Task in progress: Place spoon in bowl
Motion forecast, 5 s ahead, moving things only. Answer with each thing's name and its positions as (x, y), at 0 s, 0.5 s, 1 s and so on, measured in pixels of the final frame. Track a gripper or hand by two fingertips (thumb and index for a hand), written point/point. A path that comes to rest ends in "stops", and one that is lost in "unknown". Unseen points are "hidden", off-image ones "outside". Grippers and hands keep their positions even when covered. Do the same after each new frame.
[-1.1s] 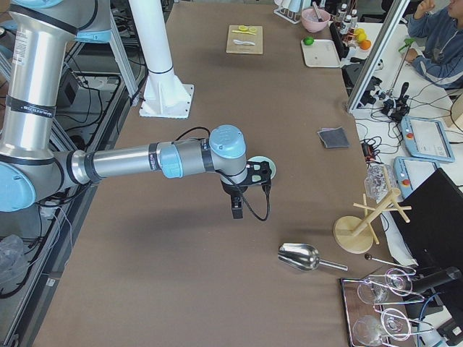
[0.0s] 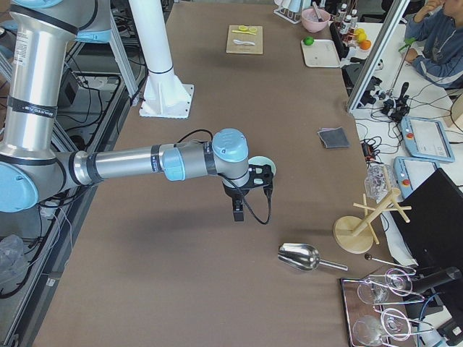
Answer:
mint green bowl: (260, 170) (260, 170) (260, 170) (260, 170) (261, 166) (261, 160) (262, 154) (261, 128) (256, 106) (243, 97) (236, 97)
left gripper: (239, 221)/(239, 218) (242, 216)/(242, 212) (246, 207)/(246, 204) (251, 193)/(251, 190) (255, 183)/(255, 180) (258, 175)/(258, 172) (262, 167)/(262, 164) (259, 140)/(259, 137) (252, 116)/(252, 114) (238, 107)/(239, 104) (232, 106)/(233, 103)
right gripper: outside outside outside (260, 26)/(260, 24) (259, 29)/(259, 27) (255, 35)/(255, 33) (252, 41)/(252, 39) (250, 44)/(250, 41) (249, 45)/(249, 43) (250, 45)/(250, 43) (256, 50)/(256, 48)

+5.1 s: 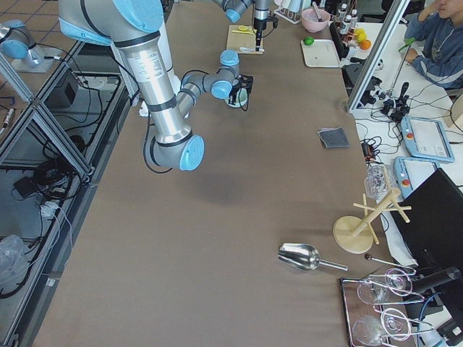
white spoon: (252, 49) (253, 67) hidden hidden hidden hidden hidden (241, 95) stops
left gripper: (231, 106)/(232, 103) (233, 109)/(234, 106) (237, 118)/(239, 116) (243, 129)/(243, 126) (247, 141)/(247, 138) (251, 153)/(251, 149) (255, 171)/(255, 167) (260, 200)/(260, 196) (260, 211)/(260, 208) stops
right gripper: (258, 51)/(258, 49) (259, 68)/(259, 66) (256, 77)/(256, 74) (253, 84)/(253, 81) (255, 70)/(255, 67) (258, 54)/(258, 51) (260, 43)/(260, 41) outside outside outside outside
hand on the left: (439, 8)/(442, 3) (439, 8)/(442, 3) (439, 8)/(442, 3) (439, 8)/(442, 3) (438, 6)/(441, 2) (437, 5)/(440, 1) (436, 6)/(438, 2) (433, 11)/(436, 6) (432, 14)/(433, 9) (431, 15)/(429, 11) (422, 26)/(418, 26)

